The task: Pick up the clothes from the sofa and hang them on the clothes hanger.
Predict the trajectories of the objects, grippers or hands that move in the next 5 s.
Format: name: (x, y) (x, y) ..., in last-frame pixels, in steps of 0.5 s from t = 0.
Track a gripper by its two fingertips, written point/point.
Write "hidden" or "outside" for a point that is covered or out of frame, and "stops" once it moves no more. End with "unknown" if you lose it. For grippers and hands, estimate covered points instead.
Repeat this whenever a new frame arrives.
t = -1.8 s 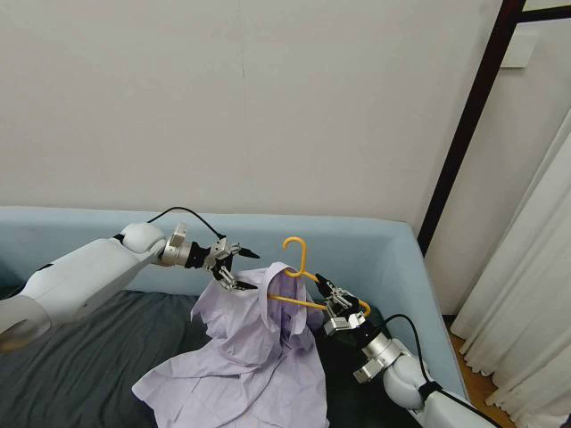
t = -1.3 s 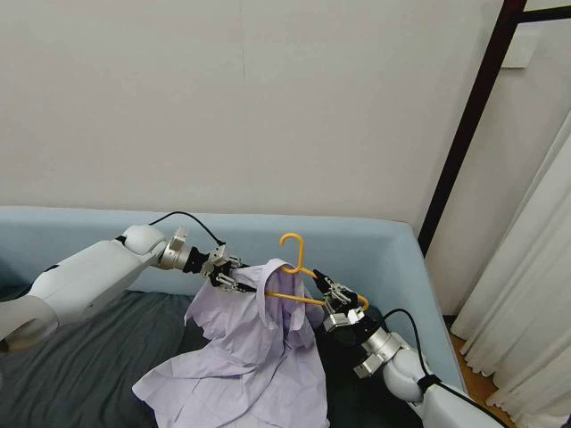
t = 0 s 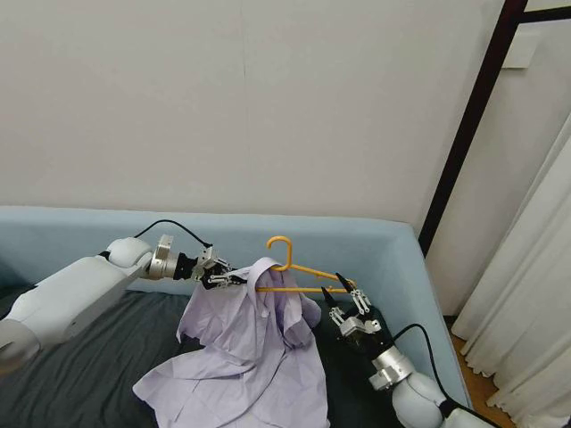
orange plastic hanger: (284, 275) (283, 271) (278, 275) (275, 277) (273, 281) (263, 286) (254, 291) (246, 294) (242, 291) (239, 288) (251, 274)
robot's left gripper: (249, 278)/(249, 280) (248, 275)/(248, 277) (243, 279)/(243, 281) (240, 279)/(240, 281) (238, 285)/(238, 287) (229, 282)/(229, 284) (221, 280)/(221, 282) (203, 298)/(202, 300) (187, 296)/(186, 299) (191, 284)/(190, 286) (210, 284)/(211, 286)
robot's right gripper: (339, 277)/(325, 289) (328, 332)/(301, 351) (296, 334)/(269, 341) (291, 328)/(277, 328) (287, 322)/(287, 322) (292, 328)/(292, 328) (322, 318)/(321, 318) (323, 303)/(323, 303) (318, 288)/(318, 288) (307, 282)/(307, 282) (298, 289)/(298, 289)

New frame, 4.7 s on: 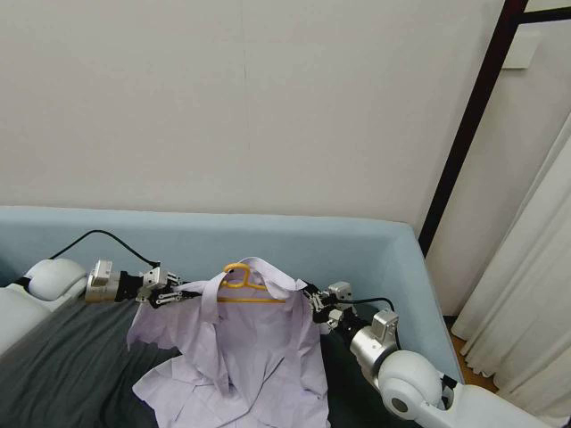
lavender shirt: (238, 357) (250, 344) (261, 331) (268, 321) (275, 310) (277, 296) (284, 301) (300, 301) (293, 306) (286, 311) (297, 322)
orange plastic hanger: (242, 288) (257, 265) (272, 244) (282, 229) (289, 219) (287, 209) (300, 226) (322, 231) (309, 240) (296, 250) (306, 266)
robot's left gripper: (204, 291)/(204, 293) (213, 276)/(214, 278) (238, 253)/(238, 255) (248, 234)/(249, 236) (251, 224)/(252, 226) (251, 218)/(251, 220) (261, 233)/(261, 235) (286, 233)/(287, 235) (283, 236)/(283, 238) (256, 248)/(256, 250) (269, 264)/(268, 267)
robot's right gripper: (300, 283)/(300, 283) (298, 290)/(297, 290) (299, 269)/(299, 269) (293, 283)/(293, 283) (310, 292)/(303, 300) (358, 251)/(329, 268) (343, 261)/(309, 275) (342, 260)/(327, 266) (334, 268)/(330, 270) (366, 246)/(346, 265) (383, 264)/(364, 300)

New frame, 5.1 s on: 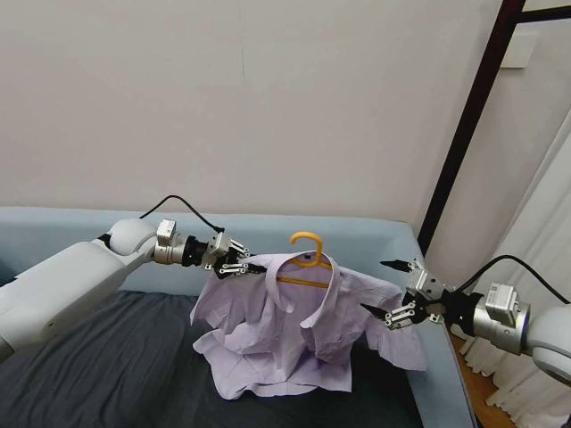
lavender shirt: (301, 324) (305, 332) (307, 331) (312, 323) (325, 316) (323, 306) (324, 297) (330, 286) (335, 267) (348, 264) (360, 265)
orange plastic hanger: (310, 269) (319, 287) (320, 284) (324, 266) (339, 246) (335, 231) (332, 219) (334, 204) (338, 178) (345, 179) (355, 183)
robot's left gripper: (270, 266)/(270, 269) (278, 280)/(277, 283) (280, 279)/(279, 281) (277, 239)/(278, 256) (238, 234)/(249, 269) (259, 222)/(288, 242) (278, 230)/(306, 244) (290, 225)/(302, 230) (299, 199)/(299, 199) (304, 181)/(304, 181) (296, 194)/(298, 194)
robot's right gripper: (382, 267)/(364, 303) (368, 289)/(359, 305) (363, 300)/(361, 302) (363, 290)/(362, 292) (375, 270)/(373, 271) (369, 258)/(367, 259) (363, 254)/(361, 255) (363, 245)/(361, 246) (376, 211)/(374, 212) (387, 213)/(385, 214) (389, 214)/(387, 214)

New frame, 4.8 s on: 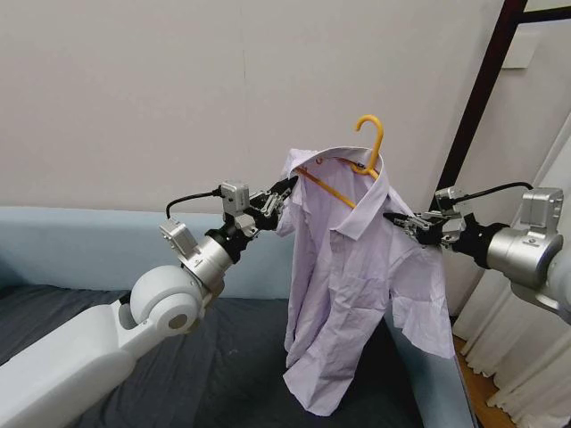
lavender shirt: (357, 263) (366, 269) (380, 267) (403, 257) (423, 253) (471, 253) (508, 257) (516, 263) (532, 251) (532, 208) (514, 176)
orange plastic hanger: (350, 180) (362, 187) (381, 183) (407, 170) (429, 163) (512, 141) (569, 125) hidden hidden (560, 134) (555, 85)
robot's left gripper: (293, 178)/(293, 178) (284, 212)/(299, 217) (233, 238)/(268, 245) (190, 288)/(230, 293) (163, 338)/(206, 339) stops
robot's right gripper: (390, 213)/(388, 214) (394, 215)/(391, 216) (416, 212)/(414, 212) (442, 201)/(439, 201) (460, 191)/(457, 191) outside/(569, 163) outside outside outside outside/(568, 160) outside

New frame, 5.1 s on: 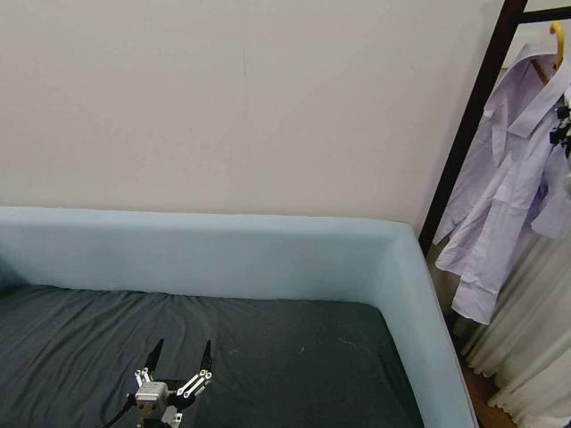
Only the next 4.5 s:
lavender shirt: (507, 174) (490, 169) (491, 159) (490, 153) (482, 153) (474, 155) (474, 160) (476, 166) stops
orange plastic hanger: (551, 76) (526, 71) (535, 57) (535, 46) (527, 43) hidden hidden (520, 62) stops
robot's right gripper: outside/(567, 106) (546, 97)/(542, 98) (548, 75)/(544, 76) (544, 77)/(540, 77) (520, 70)/(517, 70) (527, 78)/(525, 77) (516, 88)/(511, 87) (531, 85)/(496, 85) (489, 137)/(441, 147) (467, 253)/(426, 253)

